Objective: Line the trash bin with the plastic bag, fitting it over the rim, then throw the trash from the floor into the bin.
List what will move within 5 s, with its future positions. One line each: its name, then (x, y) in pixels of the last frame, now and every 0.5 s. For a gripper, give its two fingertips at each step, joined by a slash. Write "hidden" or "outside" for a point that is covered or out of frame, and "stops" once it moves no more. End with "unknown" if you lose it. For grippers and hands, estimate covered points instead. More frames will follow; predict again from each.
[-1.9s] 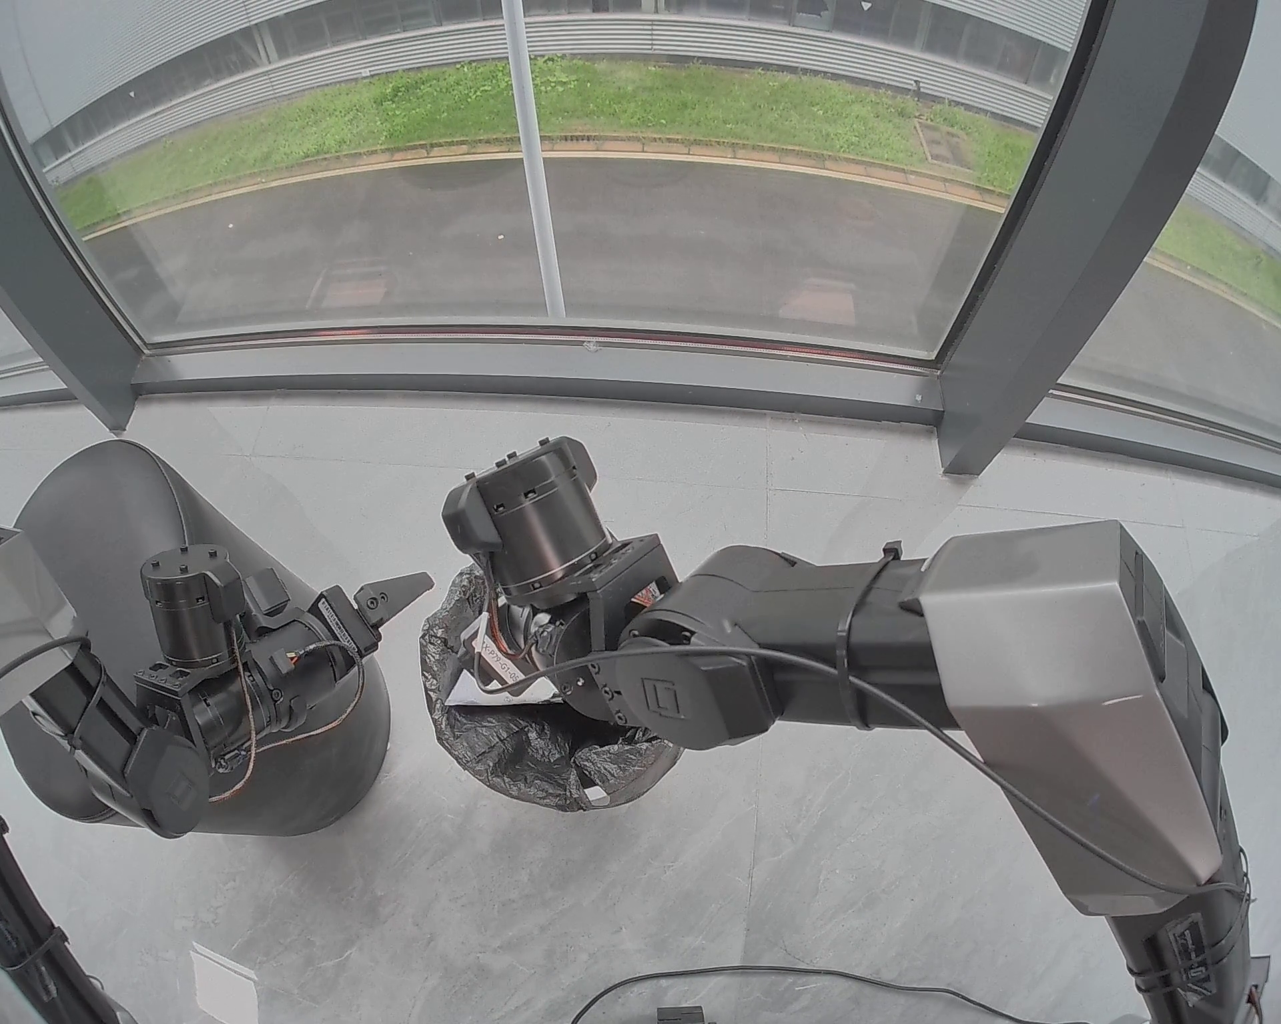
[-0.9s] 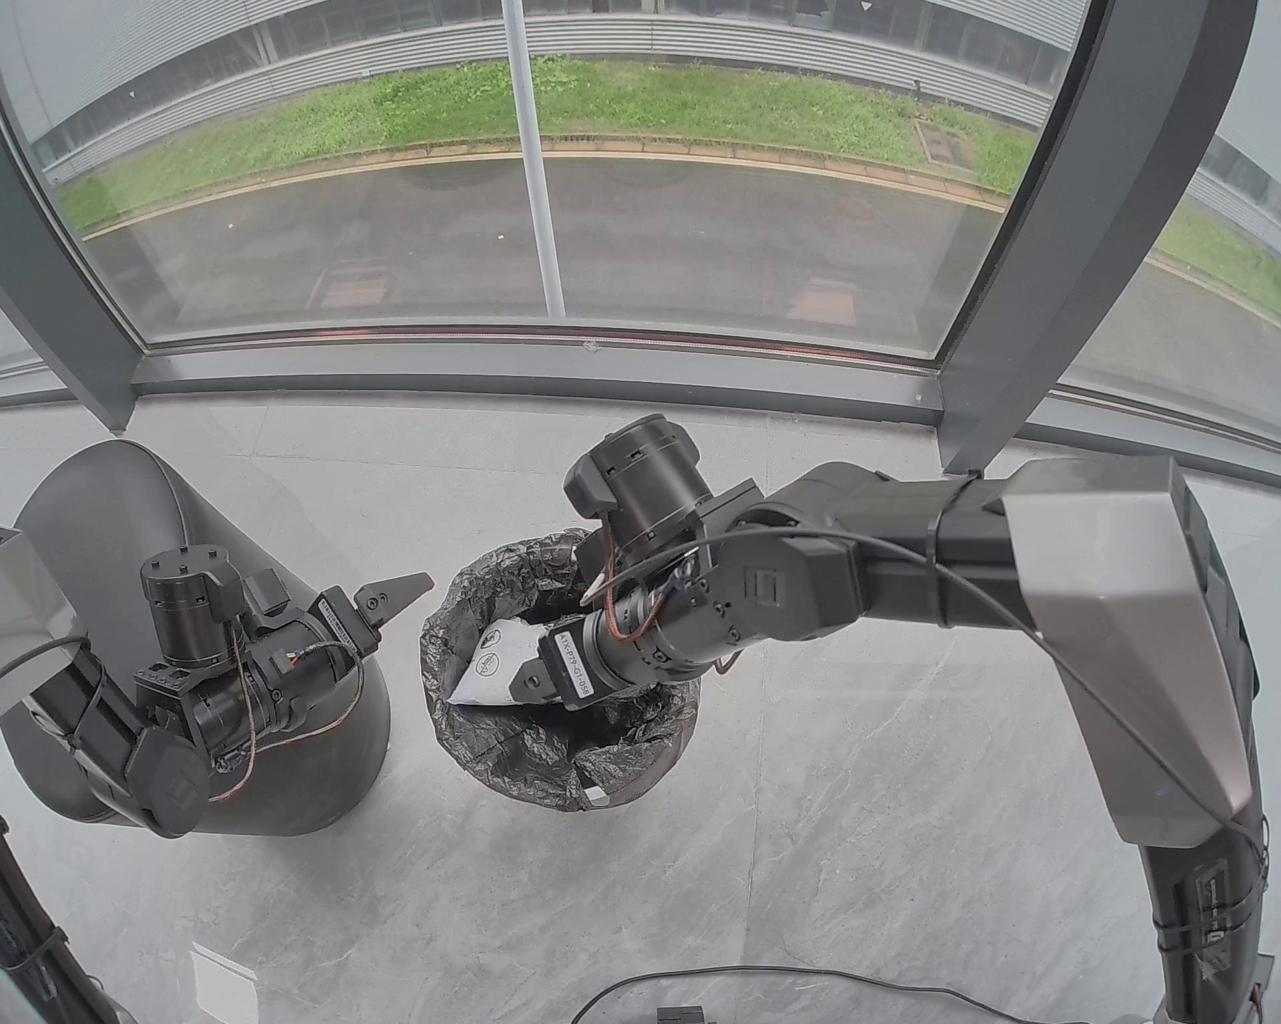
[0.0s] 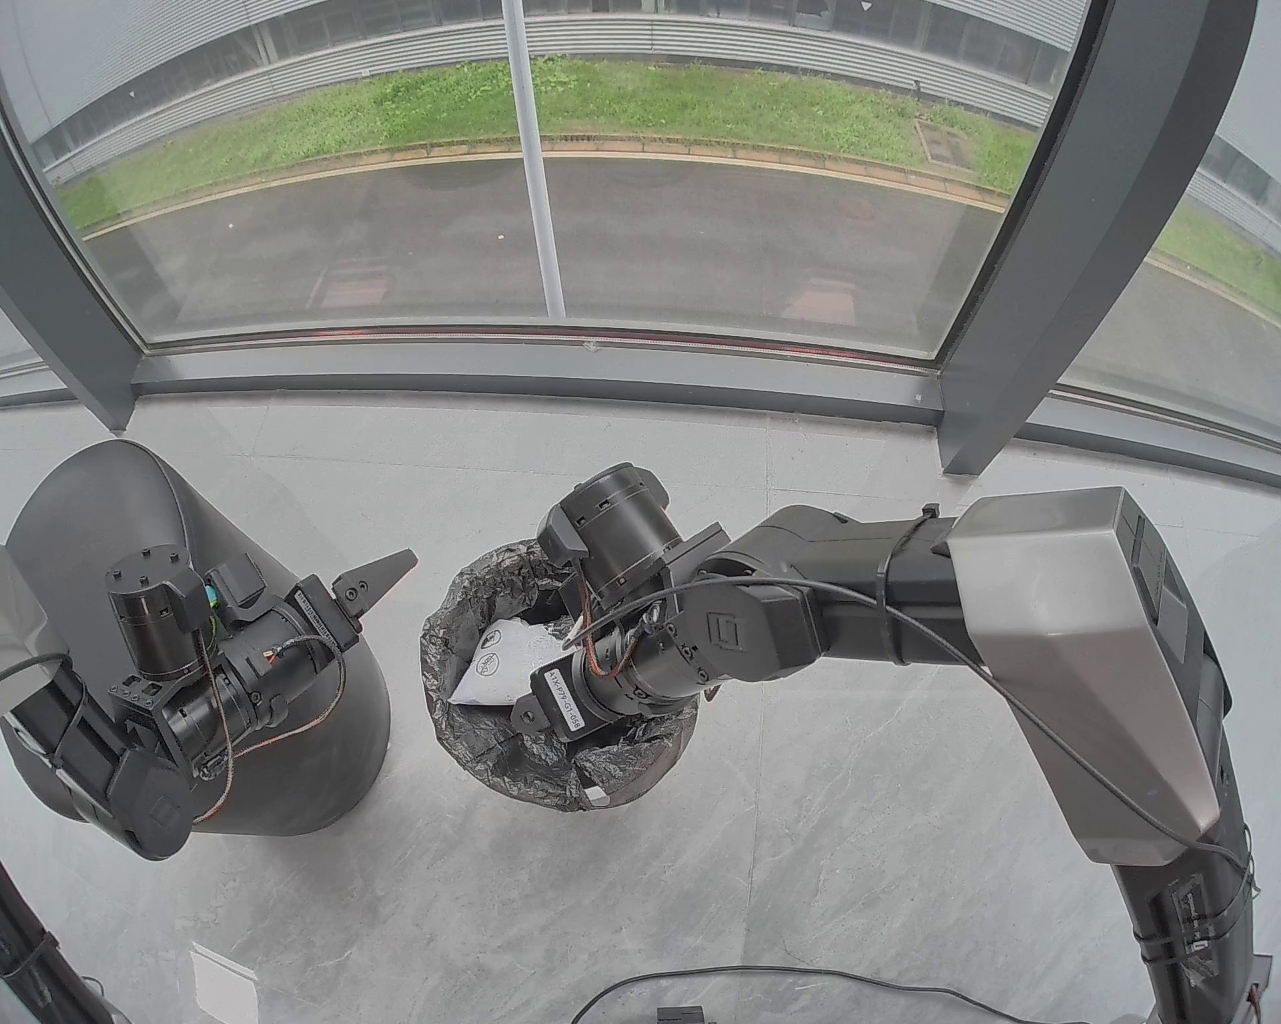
white paper packet: (520, 666) (532, 666) (538, 675) (540, 678) (540, 678) (540, 678) (538, 678) (548, 671) (552, 683) (552, 709) (552, 735)
black plastic bag: (560, 672) (574, 672) (583, 681) (586, 684) (586, 684) (586, 684) (586, 682) (586, 679) (590, 692) (597, 715) (603, 737)
round trash bin: (562, 676) (576, 676) (585, 685) (588, 688) (588, 688) (588, 688) (588, 688) (588, 685) (592, 697) (598, 719) (603, 742)
robot's left gripper: (362, 615)/(415, 568) (362, 618)/(416, 572) (364, 620)/(418, 574) (351, 592)/(407, 549) (246, 566)/(296, 512) (86, 766)/(152, 781) (78, 862)/(152, 910) (87, 881)/(162, 929) (93, 878)/(169, 926) stops
robot's right gripper: (523, 720)/(623, 674) (525, 718)/(625, 673) (530, 718)/(629, 671) (529, 718)/(629, 672) (522, 705)/(619, 655) (517, 703)/(611, 651) (512, 700)/(596, 641) (546, 708)/(620, 647) (557, 701)/(631, 642) (567, 727)/(638, 668) (551, 759)/(620, 697)

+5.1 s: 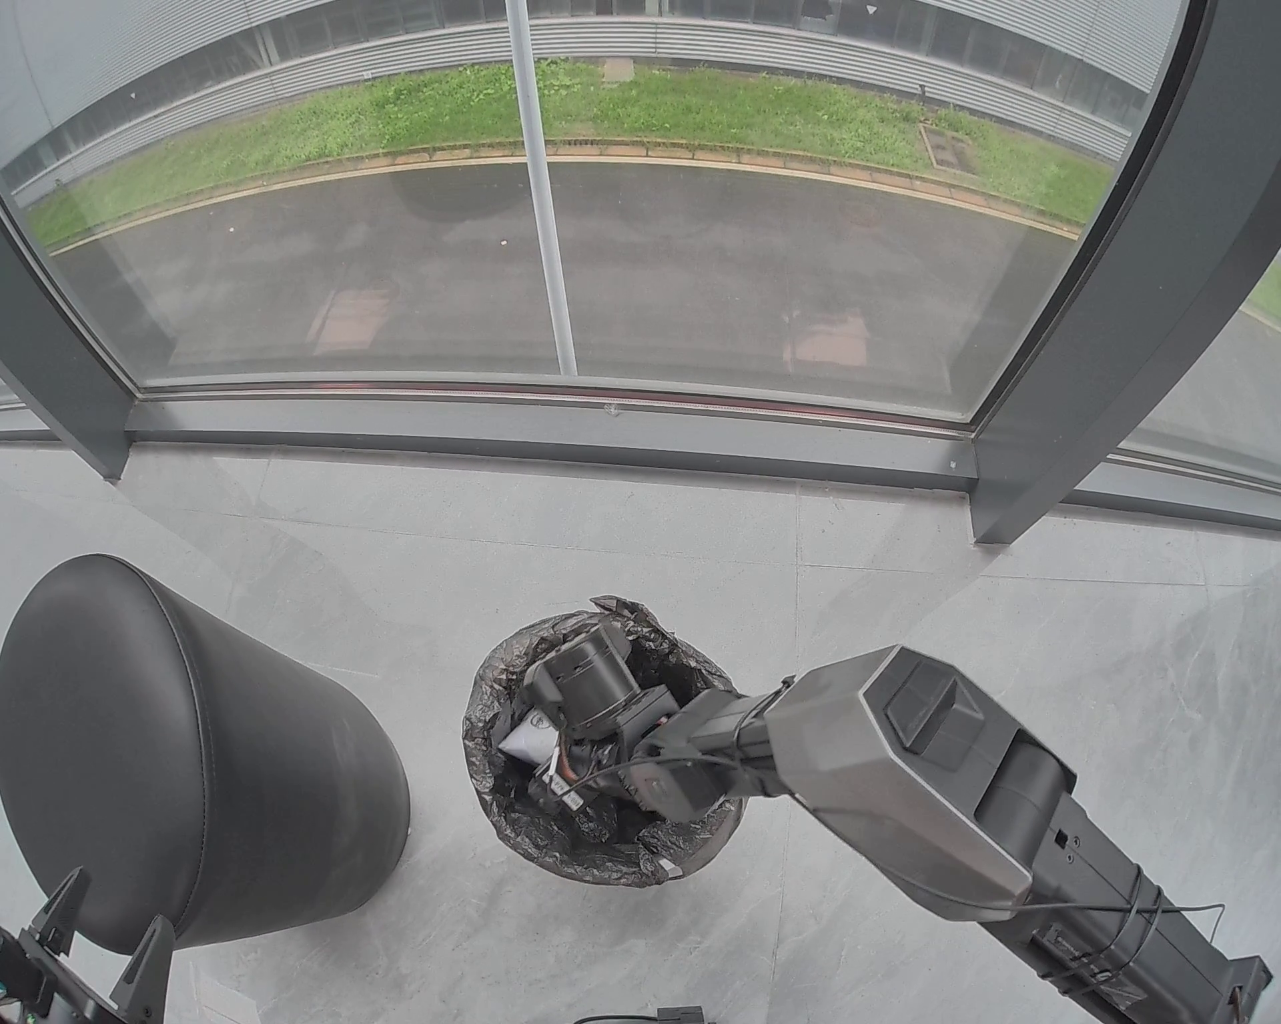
white paper packet: (552, 740) (551, 768) (568, 753) stops
robot's left gripper: (95, 877)/(171, 924) (94, 876)/(169, 923) (94, 876)/(169, 923) (94, 876)/(169, 922) (90, 874)/(165, 918) (90, 874)/(165, 918) (83, 867)/(156, 909) (80, 865)/(152, 906) (80, 865)/(152, 906) (77, 864)/(149, 903) (75, 863)/(144, 898)
robot's right gripper: (539, 779)/(606, 715) (548, 819)/(609, 755) (568, 821)/(627, 759) (543, 789)/(606, 723) (533, 729)/(606, 659) (671, 790)/(739, 694) (913, 797)/(1007, 687) (1188, 581)/(1262, 528) outside outside (1210, 859)/(1277, 803)

